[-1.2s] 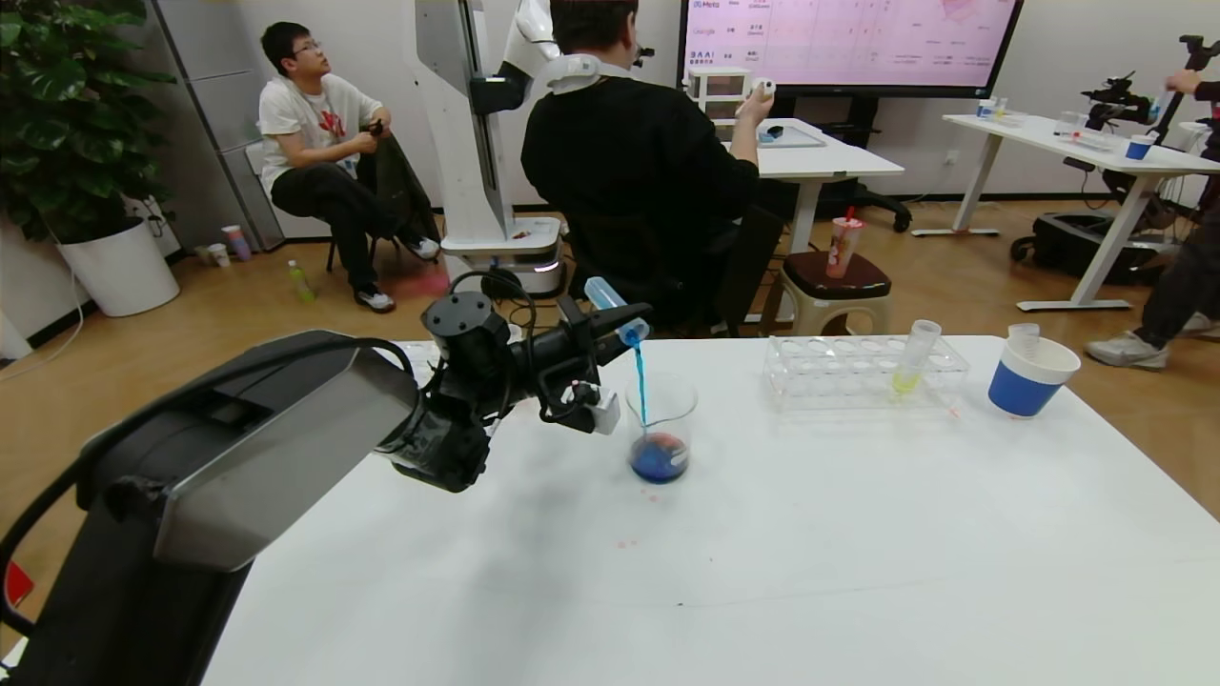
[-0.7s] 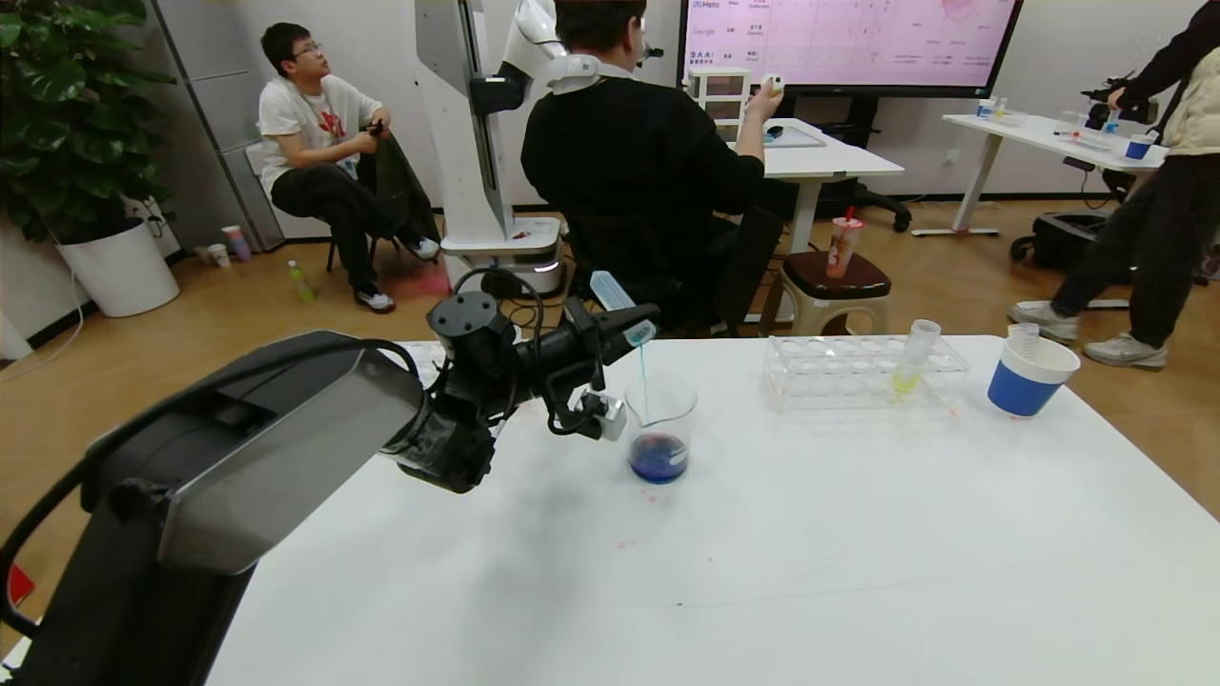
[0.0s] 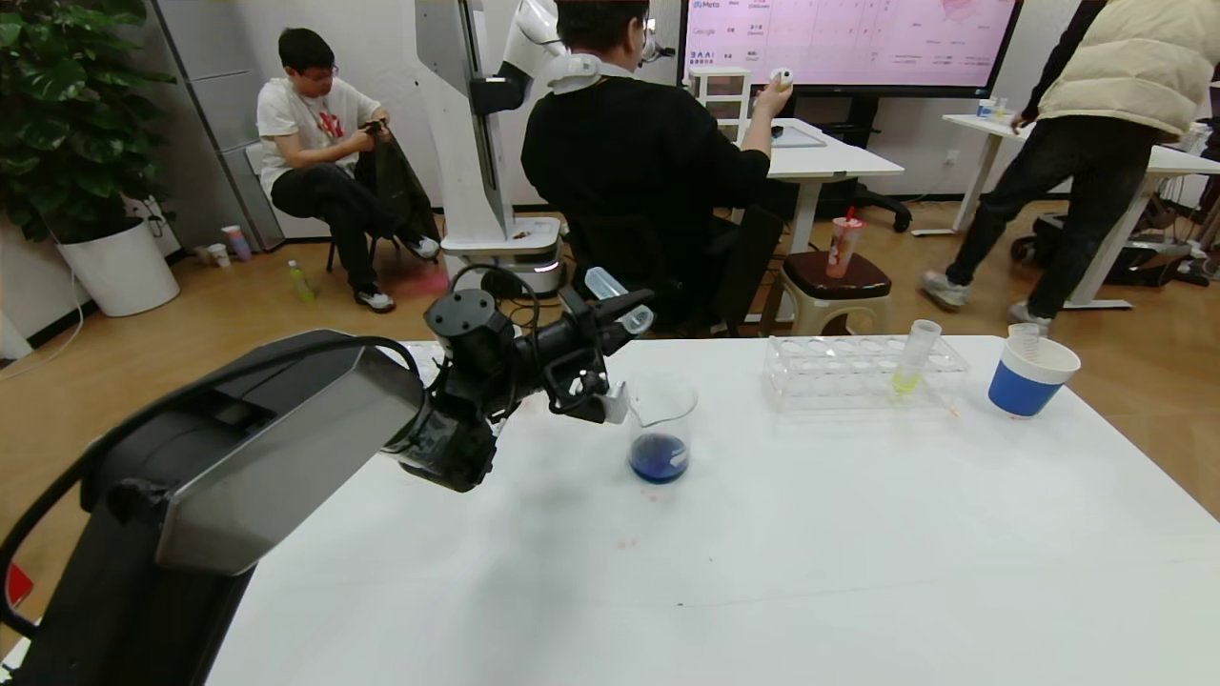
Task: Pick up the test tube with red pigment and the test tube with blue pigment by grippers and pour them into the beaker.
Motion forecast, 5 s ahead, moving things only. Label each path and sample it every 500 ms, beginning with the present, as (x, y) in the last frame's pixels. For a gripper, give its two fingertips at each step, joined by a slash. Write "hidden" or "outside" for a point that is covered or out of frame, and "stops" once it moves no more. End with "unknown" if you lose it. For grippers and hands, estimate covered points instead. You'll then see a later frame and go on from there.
test tube with blue pigment: (618, 301) hidden hidden hidden hidden (364, 299) (277, 318) (276, 341) (283, 353) (290, 364) (295, 372)
robot's left gripper: (659, 300)/(660, 317) (637, 215)/(654, 233) (553, 229)/(578, 232) (528, 272)/(552, 269) (495, 264)/(519, 261) (345, 248)/(370, 244) (246, 265)/(271, 261) (246, 297)/(268, 292) (258, 323)/(279, 318) (263, 332)/(284, 326) (232, 335)/(309, 315)

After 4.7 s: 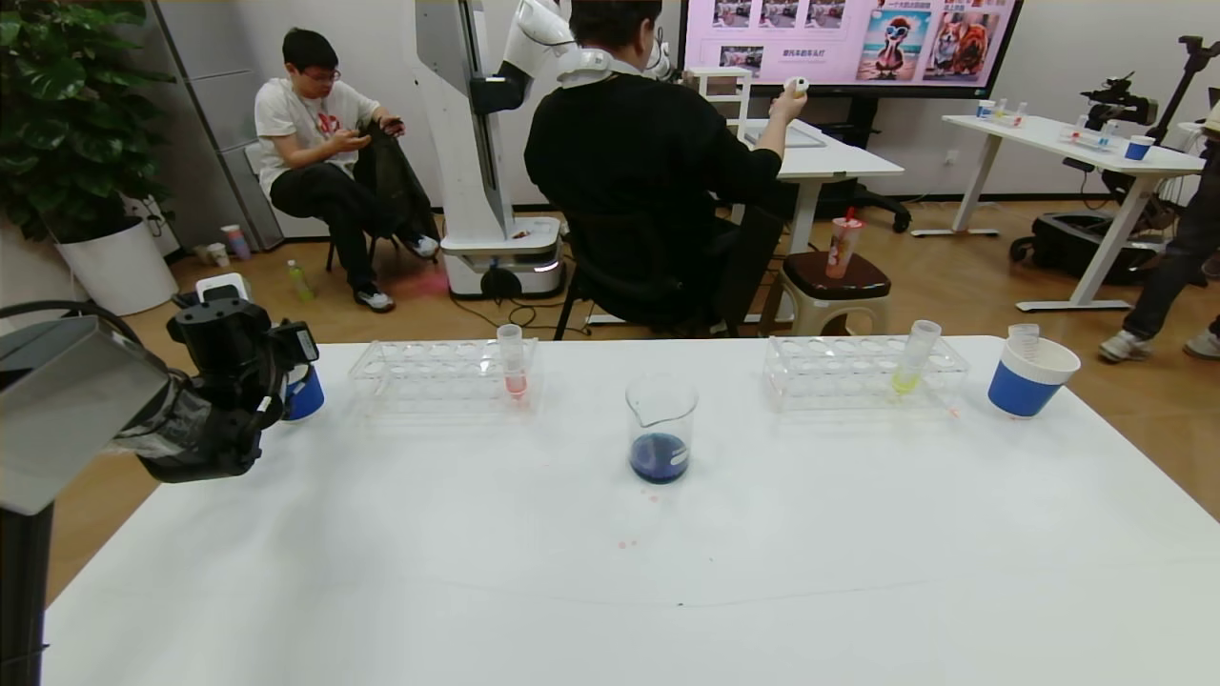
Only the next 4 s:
robot's left gripper: (261, 332)/(285, 325) (229, 329)/(310, 308) (297, 264)/(381, 251) (253, 182)/(363, 184) outside/(149, 154) outside outside outside outside

